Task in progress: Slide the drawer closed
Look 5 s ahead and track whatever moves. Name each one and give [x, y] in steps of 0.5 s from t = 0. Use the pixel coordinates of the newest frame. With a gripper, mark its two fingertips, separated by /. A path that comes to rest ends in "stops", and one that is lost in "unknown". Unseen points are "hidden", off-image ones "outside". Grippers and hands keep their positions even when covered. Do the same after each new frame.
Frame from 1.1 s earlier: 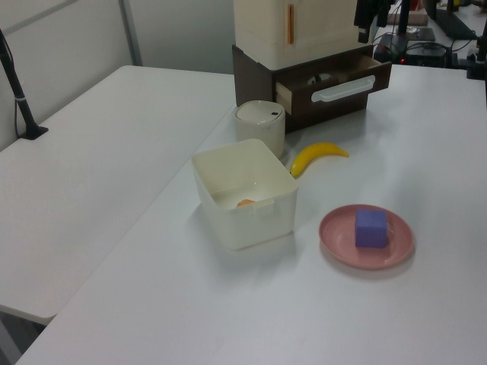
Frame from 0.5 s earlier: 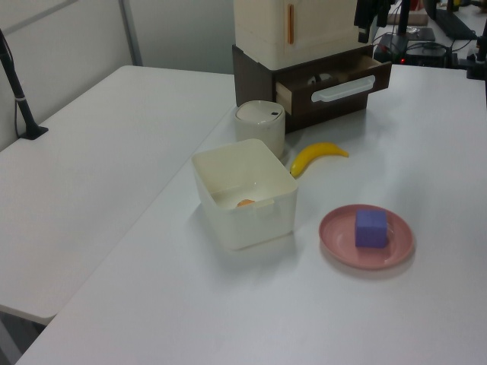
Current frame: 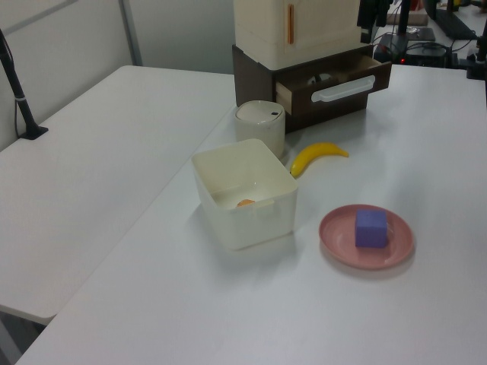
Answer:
brown drawer with white handle: [333, 81] [333, 81] [333, 81] [333, 81] [333, 81] [333, 81] [333, 80] [331, 79] [323, 73] [316, 68] [316, 68]
gripper: [380, 26]/[366, 41] [383, 32]/[372, 45] [385, 32]/[374, 46] [394, 44]/[389, 51] [381, 61]/[381, 61] [361, 93]/[361, 93] [356, 113]/[356, 113] [348, 112]/[348, 112] [340, 100]/[340, 100] [337, 87]/[337, 87] [337, 87]/[336, 87]

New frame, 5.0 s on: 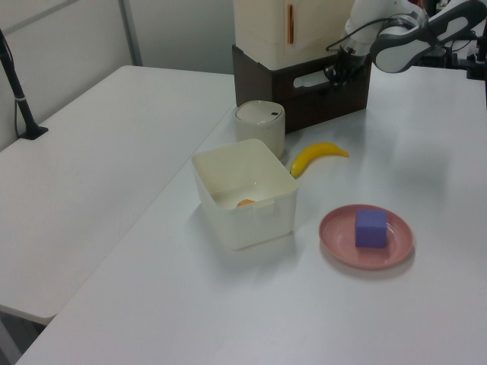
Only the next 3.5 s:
gripper: [337, 87]/[336, 87] [342, 92]/[341, 92] [369, 60]/[368, 60] [387, 44]/[387, 44] [390, 35]/[388, 37] [378, 24]/[364, 34] [377, 28]/[361, 38] [378, 30]/[362, 40]

